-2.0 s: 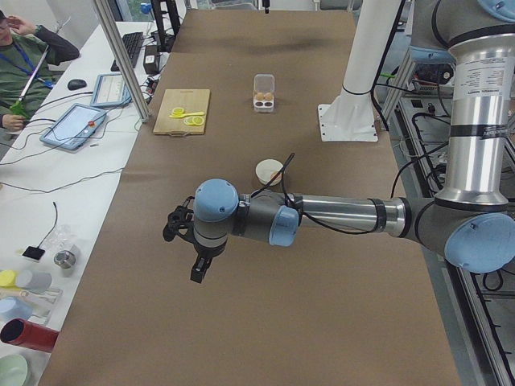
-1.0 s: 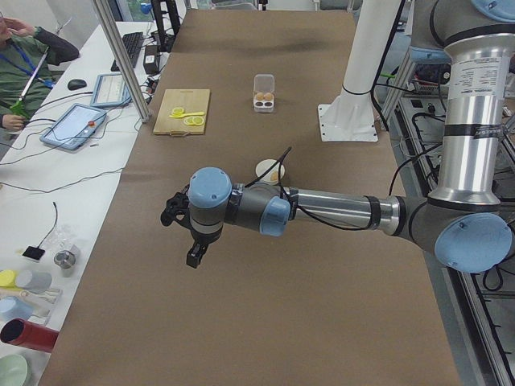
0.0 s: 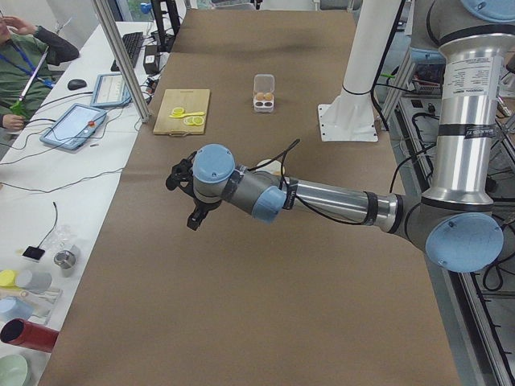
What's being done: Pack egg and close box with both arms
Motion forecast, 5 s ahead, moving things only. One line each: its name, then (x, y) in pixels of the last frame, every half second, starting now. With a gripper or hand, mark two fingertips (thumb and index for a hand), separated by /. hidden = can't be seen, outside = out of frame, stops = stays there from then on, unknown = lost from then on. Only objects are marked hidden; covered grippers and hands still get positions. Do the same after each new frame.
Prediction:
brown egg: hidden hidden hidden (275, 176) (275, 176) (275, 176) (275, 176) (275, 176) (273, 173) (268, 162) (262, 152)
robot's left gripper: (197, 224)/(213, 200) (211, 192)/(229, 173) (234, 178)/(247, 159) (259, 170)/(261, 150) (270, 171)/(266, 154) (275, 176)/(270, 160) (276, 177)/(270, 162) (276, 179)/(270, 164) (274, 178)/(269, 165) (273, 175)/(270, 167) (265, 160)/(263, 151)
robot's right gripper: (258, 10)/(253, 3) (255, 17)/(249, 10) (252, 23)/(247, 17) stops

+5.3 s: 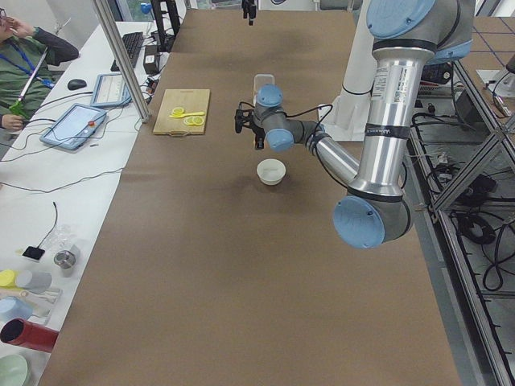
brown egg: (259, 146) (249, 117) (247, 106) (254, 102) (259, 100) (260, 100) (261, 102) (265, 103) (268, 103) (269, 103) hidden
robot's left gripper: (256, 147)/(257, 138) (243, 111)/(247, 102) (244, 107)/(250, 101) (256, 100)/(262, 95) (260, 95)/(266, 90) (260, 97)/(266, 91) (260, 99)/(267, 93) (263, 99)/(269, 94) (265, 98)/(271, 93) (263, 97)/(272, 89) (261, 93)/(269, 85)

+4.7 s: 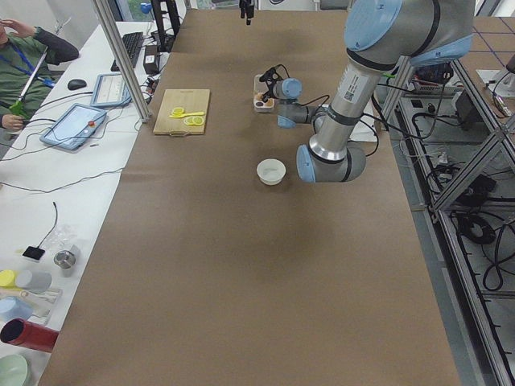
robot's left gripper: (263, 96)/(272, 89) (258, 91)/(266, 83) (246, 90)/(251, 83) (234, 106)/(241, 89) (217, 135)/(221, 114) (208, 163)/(212, 142) (207, 170)/(210, 148) (206, 171)/(210, 149) (193, 185)/(198, 163) (184, 228)/(193, 204) (200, 270)/(209, 243)
robot's right gripper: (248, 26)/(243, 19) (248, 26)/(243, 20) (247, 30)/(243, 24) (250, 43)/(247, 38) (254, 55)/(253, 54) (262, 69)/(262, 69) (269, 83)/(269, 83) (271, 86)/(271, 86) (262, 80)/(262, 80) (252, 72)/(252, 71) (238, 59)/(240, 52)

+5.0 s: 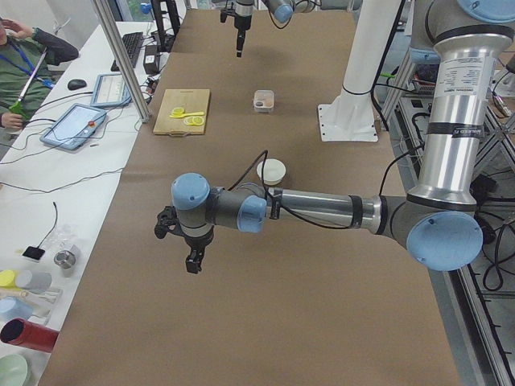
hand on the right: (9, 34)/(2, 23) (8, 34)/(2, 23) (8, 34)/(3, 22) (11, 33)/(7, 22) (14, 32)/(11, 22) (16, 31)/(13, 22) (16, 31)/(14, 21) (16, 30)/(13, 20) (15, 29)/(12, 19) (16, 31)/(13, 21) (16, 33)/(14, 23)
robot's left gripper: (198, 268)/(208, 242) (224, 274)/(230, 246) (235, 274)/(239, 245) (234, 274)/(238, 245) (233, 273)/(238, 244) (234, 272)/(239, 244) (234, 273)/(239, 244) (232, 269)/(236, 241) (227, 255)/(234, 227) (227, 263)/(234, 235) (228, 265)/(234, 237)
robot's right gripper: (239, 60)/(241, 53) (227, 46)/(228, 38) (221, 32)/(222, 24) (225, 20)/(225, 12) (239, 11)/(237, 3) (255, 10)/(254, 2) (263, 9)/(262, 1) stops

